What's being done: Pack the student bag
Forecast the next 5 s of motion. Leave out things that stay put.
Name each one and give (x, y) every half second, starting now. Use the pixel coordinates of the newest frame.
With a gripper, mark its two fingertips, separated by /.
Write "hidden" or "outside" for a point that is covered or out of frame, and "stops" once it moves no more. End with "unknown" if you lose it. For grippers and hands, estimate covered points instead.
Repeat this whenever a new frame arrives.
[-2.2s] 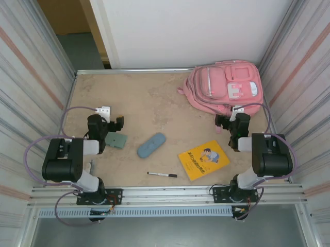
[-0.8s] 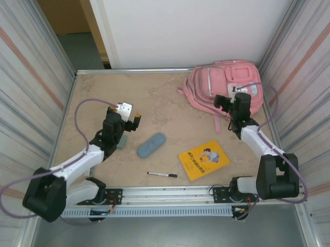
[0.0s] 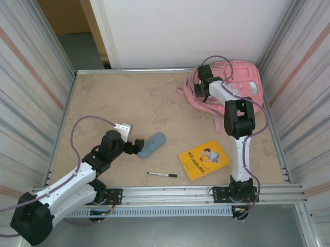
pink backpack: (224, 89) (210, 93) (200, 98) (190, 102) (191, 102) (191, 102) (188, 102) (186, 102) (185, 102) (184, 102) (188, 102)
robot's left gripper: (125, 132)/(142, 138) (130, 129)/(146, 132) (149, 125)/(162, 122) (151, 119)/(160, 115) (158, 116)/(158, 116) (162, 109)/(163, 108) (158, 104)/(158, 104) (157, 103)/(157, 102) (156, 101)/(156, 101) (155, 101)/(156, 101) (162, 102)/(163, 102)
robot's right gripper: (200, 91)/(203, 91) (197, 92)/(197, 92) (187, 104)/(187, 104) (182, 102)/(182, 102) (183, 101)/(183, 101) (202, 114)/(212, 117) (201, 131)/(208, 134) (194, 134)/(201, 135) (191, 136)/(199, 136) (195, 136)/(196, 136) (186, 131)/(187, 131)

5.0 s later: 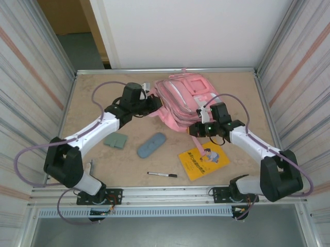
pink backpack: (188, 102) (203, 110) (206, 116) stops
robot's left gripper: (163, 102)/(163, 102) (174, 110)/(175, 110) (161, 119)/(169, 117) (189, 147)/(197, 149) (185, 142)/(193, 143) (186, 141)/(194, 143) (188, 139)/(195, 143) (188, 141)/(191, 142) (187, 139)/(189, 141) (183, 137)/(184, 138) (179, 138)/(184, 141)
robot's right gripper: (186, 131)/(187, 131) (183, 137)/(184, 137) (177, 135)/(183, 135) (204, 129)/(216, 131) (210, 129)/(220, 131) (210, 128)/(219, 130) (211, 129)/(218, 131) (211, 129)/(218, 130) (211, 129)/(217, 131) (207, 133)/(214, 134) (198, 140)/(207, 141)

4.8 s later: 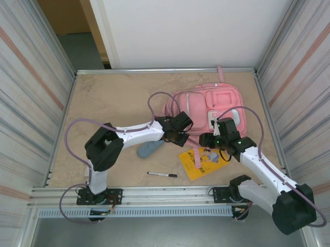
pink backpack: (205, 115) (205, 115) (205, 115) (205, 115) (206, 115) (206, 114) (206, 114) (206, 114) (210, 114) stops
robot's left gripper: (182, 139)/(182, 139) (184, 137)/(188, 140) (182, 136)/(187, 139) (184, 138)/(185, 139) (186, 139)/(186, 139) (186, 140)/(189, 142) (186, 142)/(189, 143) (187, 142)/(187, 142) (195, 141)/(195, 141) (200, 139)/(200, 139) (193, 135)/(193, 135)
robot's right gripper: (199, 139)/(207, 140) (199, 139)/(207, 140) (199, 138)/(207, 138) (198, 137)/(206, 138) (198, 138)/(208, 138) (196, 144)/(206, 146) (196, 144)/(206, 146) (195, 143)/(205, 146) (196, 141)/(206, 149) (203, 136)/(208, 147) (202, 134)/(202, 135)

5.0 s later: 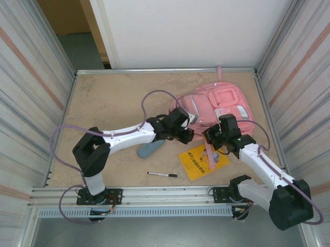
pink backpack: (212, 112) (212, 111) (216, 114) (217, 115) (214, 114) (194, 109) (182, 110) (183, 110) (181, 110) stops
robot's left gripper: (193, 135)/(193, 135) (178, 129)/(179, 129) (194, 136)/(194, 136) (197, 141)/(197, 141) (179, 132)/(179, 132) (174, 135)/(174, 135) (180, 138)/(180, 138) (187, 139)/(187, 140) (184, 144)/(184, 145) (181, 145)/(186, 147) (178, 144)/(183, 146)
robot's right gripper: (202, 134)/(202, 134) (206, 133)/(208, 136) (196, 133)/(205, 145) (195, 138)/(202, 148) (199, 140)/(200, 141) (202, 130)/(202, 130) (207, 127)/(214, 132) (189, 137)/(195, 144) (184, 141)/(186, 143) (180, 141)/(181, 142) (179, 140)/(180, 141)

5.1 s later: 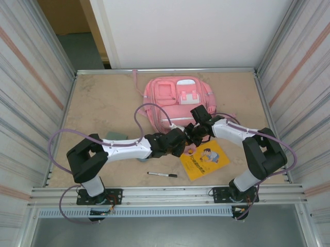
pink backpack: (180, 110) (179, 110) (179, 110) (179, 110) (181, 110) (184, 108) (187, 108) (189, 108) (188, 109) stops
robot's left gripper: (177, 144)/(183, 146) (171, 144)/(180, 147) (177, 148)/(180, 149) (176, 147)/(176, 147) (164, 139)/(164, 139) (193, 136)/(193, 136) (202, 142)/(203, 142) (190, 141)/(190, 141) (176, 132)/(177, 132) (159, 129)/(162, 129) (150, 128)/(159, 127)
robot's right gripper: (179, 140)/(180, 141) (178, 140)/(179, 141) (179, 140)/(179, 141) (179, 139)/(180, 140) (189, 131)/(190, 133) (205, 126)/(211, 135) (203, 127)/(210, 142) (204, 132)/(205, 132) (211, 131)/(211, 131) (201, 131)/(202, 134) (206, 116)/(218, 121)

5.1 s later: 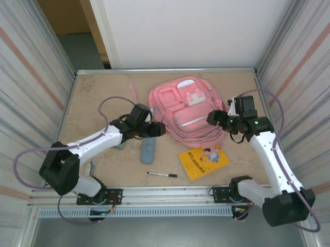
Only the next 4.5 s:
pink backpack: (188, 111) (188, 111) (188, 111) (187, 110) (184, 109) (181, 109) (178, 110) stops
robot's left gripper: (157, 131)/(165, 130) (164, 137)/(172, 136) (152, 144)/(162, 143) (140, 148)/(150, 146) (159, 131)/(168, 129) (147, 115)/(154, 112) (137, 110)/(145, 107) (138, 118)/(147, 115) (176, 150)/(187, 155) (180, 153)/(191, 158)
robot's right gripper: (208, 118)/(220, 124) (195, 128)/(207, 129) (180, 131)/(193, 126) (182, 123)/(182, 123) (179, 100)/(179, 100) (176, 101)/(176, 101) (165, 109)/(166, 109) (183, 121)/(195, 121) (214, 155)/(224, 163) (211, 162)/(217, 168)

